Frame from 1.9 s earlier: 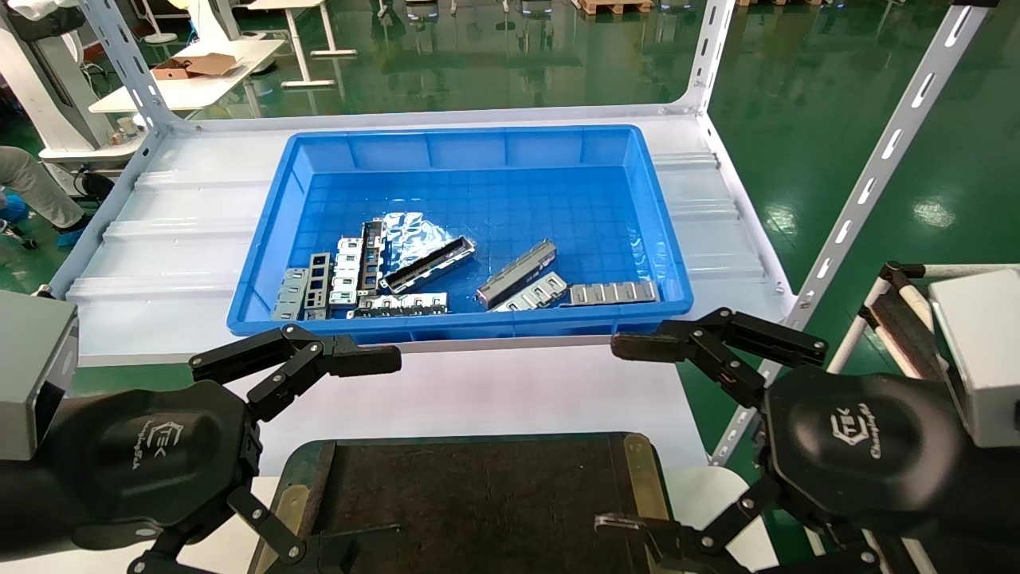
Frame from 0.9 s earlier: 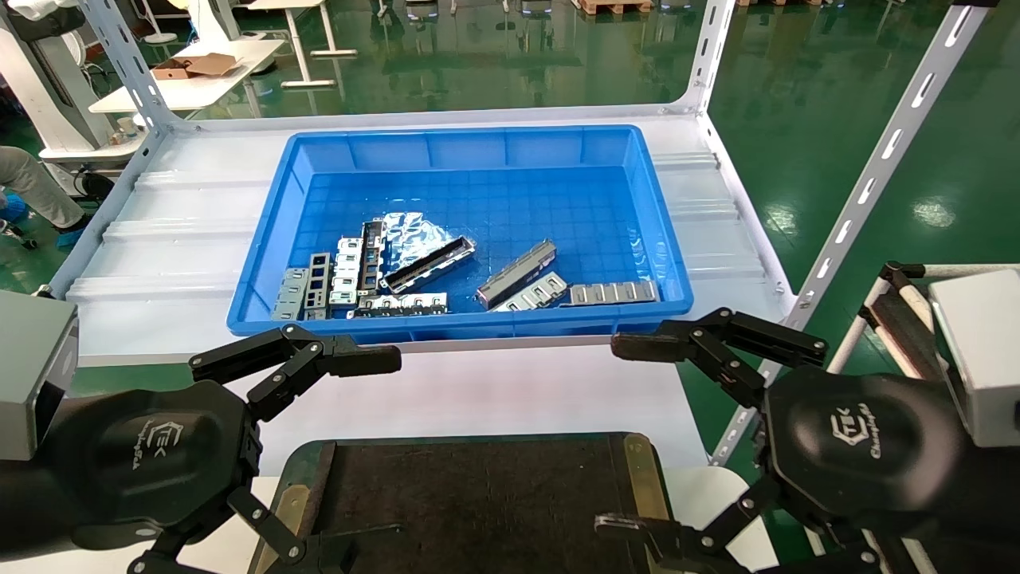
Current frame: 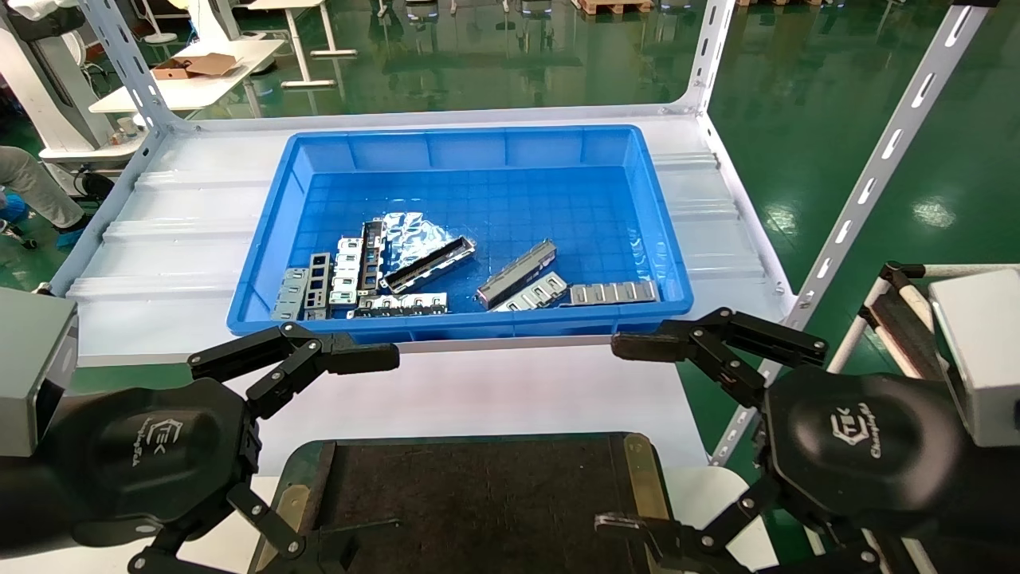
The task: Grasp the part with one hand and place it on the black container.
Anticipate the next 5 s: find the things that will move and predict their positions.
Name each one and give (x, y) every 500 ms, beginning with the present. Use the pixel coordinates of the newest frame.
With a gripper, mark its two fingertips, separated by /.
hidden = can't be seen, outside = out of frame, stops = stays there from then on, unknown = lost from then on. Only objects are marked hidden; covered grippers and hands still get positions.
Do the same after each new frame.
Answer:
silver metal part: (516, 274) (516, 274) (516, 274) (516, 274) (516, 274) (516, 274) (516, 274) (516, 274) (515, 273) (504, 266) (504, 257)
left gripper: (398, 356)/(398, 523) (418, 335)/(430, 486) (467, 257)/(502, 364) (496, 215)/(541, 291) (500, 203)/(550, 261) (488, 209)/(541, 259) (483, 218)/(535, 265) (491, 222)/(542, 265) (492, 236)/(534, 268) (507, 250)/(523, 263) (508, 241)/(524, 254)
right gripper: (612, 346)/(596, 521) (612, 346)/(596, 521) (612, 346)/(596, 521) (612, 346)/(596, 521) (612, 346)/(596, 521) (612, 346)/(596, 521) (612, 346)/(596, 521) (610, 346)/(593, 518) (596, 359)/(580, 497) (579, 389)/(571, 456) (575, 413)/(574, 429)

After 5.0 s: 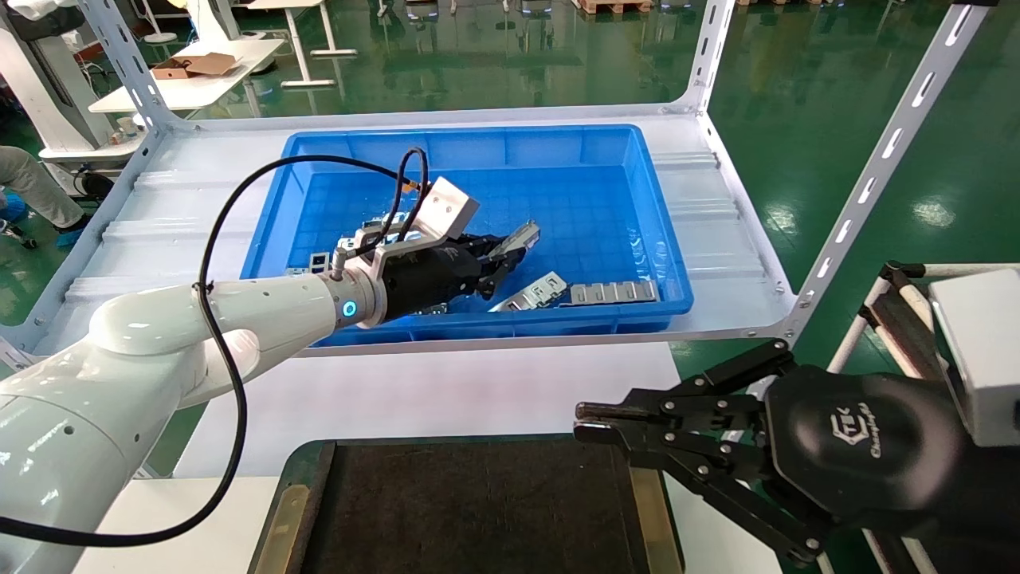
silver metal part: (504, 257) (522, 221) (553, 224) (605, 381) (571, 465) (545, 478) (527, 479) (513, 478) (509, 487) (510, 497) (510, 501)
left gripper: (508, 241)/(524, 254) (527, 207)/(543, 221) (557, 210)/(573, 226) (605, 364)/(619, 387) (573, 450)/(590, 464) (546, 462)/(564, 471) (525, 461)/(544, 468) (508, 460)/(528, 465) (505, 468)/(524, 473) (504, 479)/(523, 483) (504, 483)/(523, 486)

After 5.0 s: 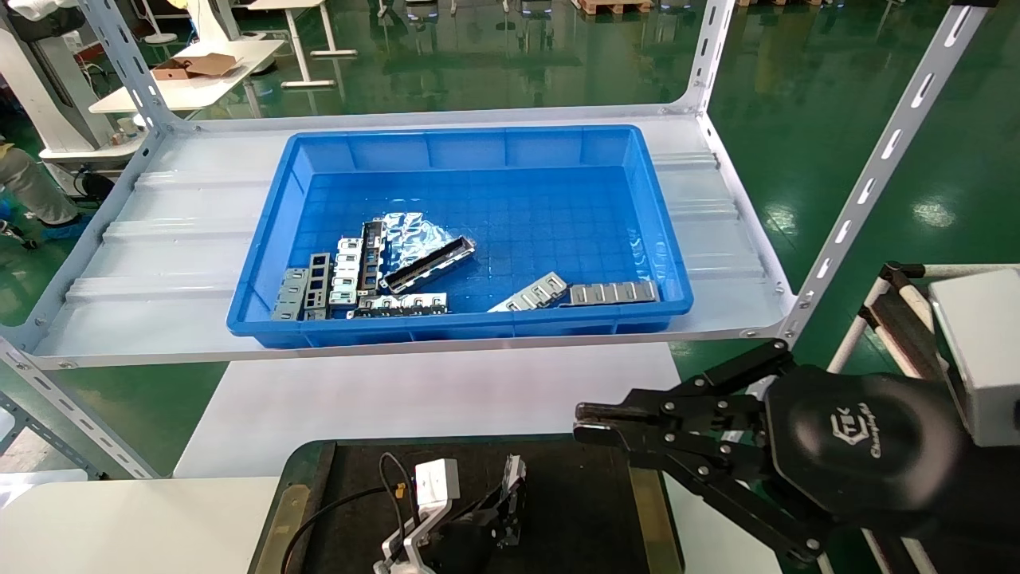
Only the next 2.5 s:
left gripper: (504, 483)/(523, 486) (496, 482)/(532, 485) (492, 467)/(542, 474) (470, 474)/(519, 504) (447, 480)/(496, 534) (424, 486)/(473, 564)
right gripper: (575, 413)/(574, 431) (579, 387)/(571, 458) (598, 357)/(580, 499) (602, 353)/(585, 506) (607, 350)/(591, 514) (612, 346)/(596, 521)

